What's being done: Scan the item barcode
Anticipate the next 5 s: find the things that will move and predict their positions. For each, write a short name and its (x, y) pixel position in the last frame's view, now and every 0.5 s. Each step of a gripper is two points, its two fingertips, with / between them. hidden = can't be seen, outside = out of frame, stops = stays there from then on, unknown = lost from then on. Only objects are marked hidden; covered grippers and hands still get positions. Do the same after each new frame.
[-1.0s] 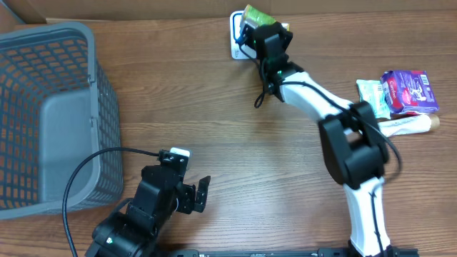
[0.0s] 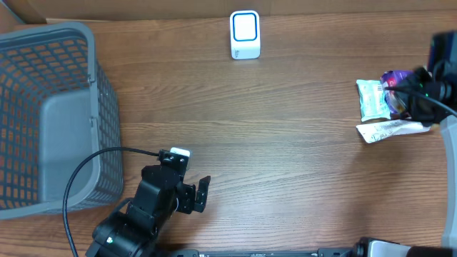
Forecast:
green and yellow snack packet: hidden (409, 151) (398, 156) stops
robot's right gripper: (405, 98)/(409, 103) (397, 145)/(399, 150) (391, 131)/(402, 154) (376, 117)/(402, 134) (349, 153)/(385, 164) (352, 146)/(390, 152) (336, 149)/(374, 139) (328, 147)/(365, 137) (335, 147)/(373, 142) stops

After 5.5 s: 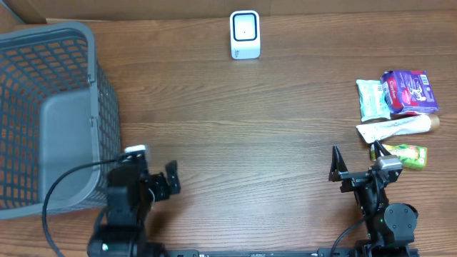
robot's left gripper: (134, 167)/(171, 161) (129, 147)/(168, 146) (132, 151)/(171, 151) stops

